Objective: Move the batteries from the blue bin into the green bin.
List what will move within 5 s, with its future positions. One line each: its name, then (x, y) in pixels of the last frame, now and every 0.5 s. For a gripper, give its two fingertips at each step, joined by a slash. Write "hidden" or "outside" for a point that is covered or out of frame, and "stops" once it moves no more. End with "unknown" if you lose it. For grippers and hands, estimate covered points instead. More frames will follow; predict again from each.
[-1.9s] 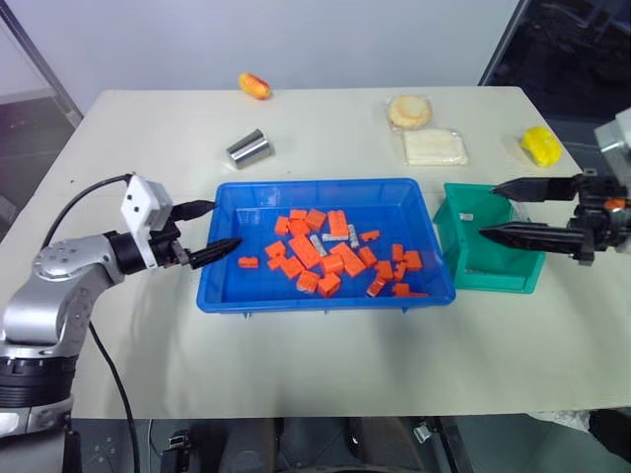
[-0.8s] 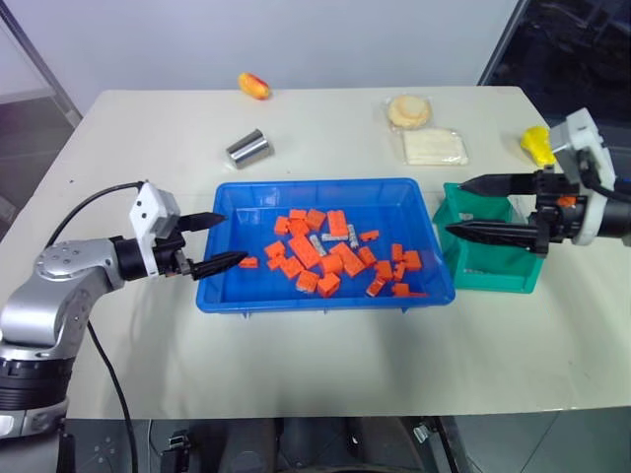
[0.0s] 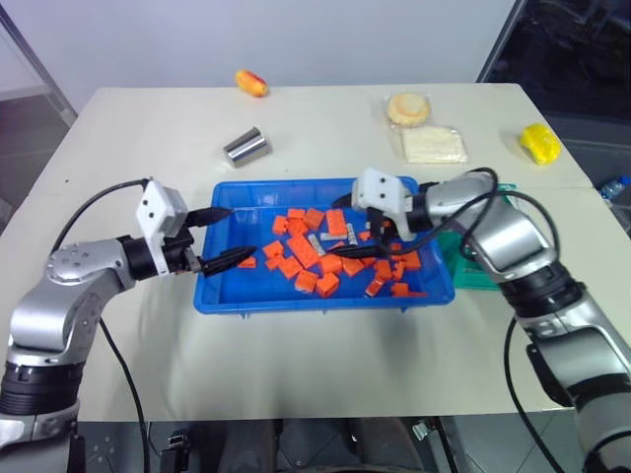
grey battery: (317, 245) (317, 245) (316, 245) (315, 246) (315, 257) (324, 252) (336, 245) stops
grey battery: (333, 236) (333, 236) (333, 236) (333, 236) (333, 249) hidden hidden (359, 240) stops
grey battery: (351, 235) (352, 235) hidden hidden hidden hidden hidden (372, 237) (371, 237) (369, 237) hidden
blue bin: (322, 245) (322, 245) (322, 245) (322, 245) (322, 256) stops
rounded orange block: (330, 263) (330, 263) (330, 263) (329, 270) (334, 283) (345, 263) (357, 238) (326, 257) (320, 261) stops
long orange block: (346, 258) (346, 258) (346, 258) (363, 276) (368, 294) stops
square orange block: (327, 285) (327, 284) (326, 285) (333, 290) (337, 304) stops
right gripper: (330, 205)/(328, 250) (317, 221)/(318, 264) (317, 237)/(317, 277) (327, 256)/(325, 282) (332, 270)/(330, 295) (344, 253)/(342, 274) (357, 231)/(353, 249) (324, 215)/(318, 250) (335, 215)/(330, 254) (343, 229)/(339, 267) (339, 239)/(334, 277)

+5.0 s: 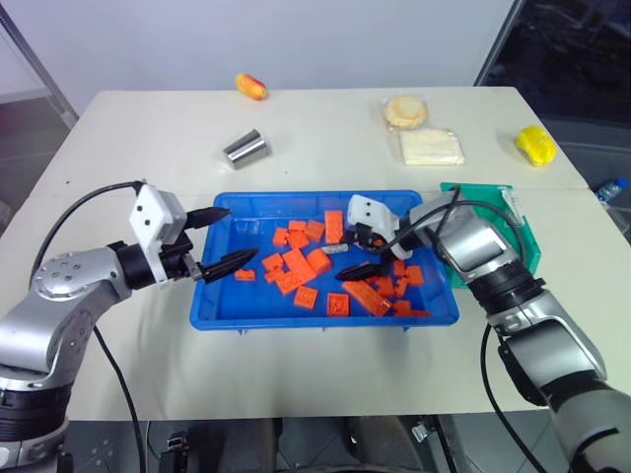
grey battery: (335, 248) (335, 250) (333, 256) (417, 188) (483, 209) (505, 230) (481, 252) (484, 254) hidden hidden (485, 254)
grey battery: (359, 243) hidden hidden (366, 243) (366, 243) (365, 243) (359, 242) (362, 242) (361, 242) (365, 220) (370, 198)
left gripper: (232, 211)/(259, 250) (232, 212)/(259, 251) (237, 215)/(263, 255) (263, 212)/(286, 256) (276, 211)/(293, 253) (270, 207)/(290, 250) (264, 206)/(285, 247) (260, 213)/(281, 255) (260, 214)/(281, 257) (258, 210)/(280, 253) (256, 206)/(279, 249)
right gripper: (339, 239)/(334, 277) (332, 241)/(328, 278) (334, 250)/(332, 260) (423, 184)/(418, 197) (487, 208)/(480, 218) (517, 223)/(509, 230) (476, 157)/(444, 192) (381, 217)/(359, 248) (361, 231)/(341, 259) (365, 212)/(352, 232) (369, 194)/(364, 204)

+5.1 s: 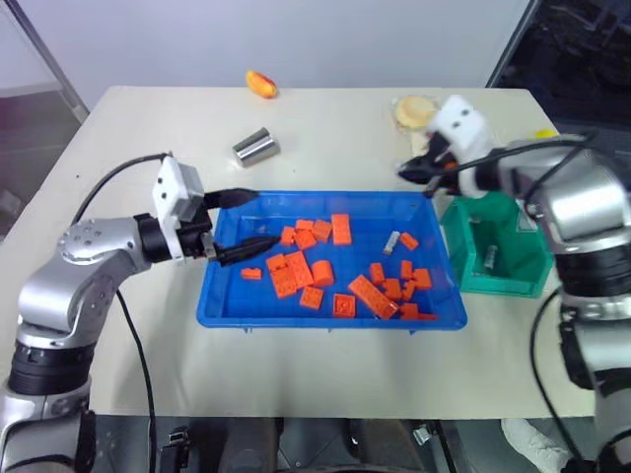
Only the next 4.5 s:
grey battery: (490, 256) (488, 256) (502, 261) (501, 261) (501, 261) hidden hidden hidden (505, 264) (502, 261)
grey battery: (407, 169) (503, 197) (470, 246) (470, 246) (470, 246) (469, 246) (469, 246) hidden (474, 248) (470, 246)
grey battery: (391, 242) (389, 241) (387, 240) (387, 240) (387, 240) (386, 240) (385, 241) (384, 243) (438, 156) (519, 215)
left gripper: (259, 194)/(281, 237) (289, 184)/(305, 227) (285, 189)/(300, 233) (271, 212)/(285, 257) (269, 216)/(287, 260) (272, 210)/(292, 253) (278, 208)/(301, 249) (286, 211)/(310, 251) (285, 208)/(307, 250) (308, 203)/(321, 247)
right gripper: (403, 165)/(397, 174) (503, 195)/(495, 205) (518, 184)/(480, 212) (415, 199)/(391, 229) (389, 218)/(371, 248) (388, 223)/(374, 256) (388, 231)/(381, 262) (385, 235)/(379, 256) (445, 139)/(429, 171) (528, 203)/(507, 228)

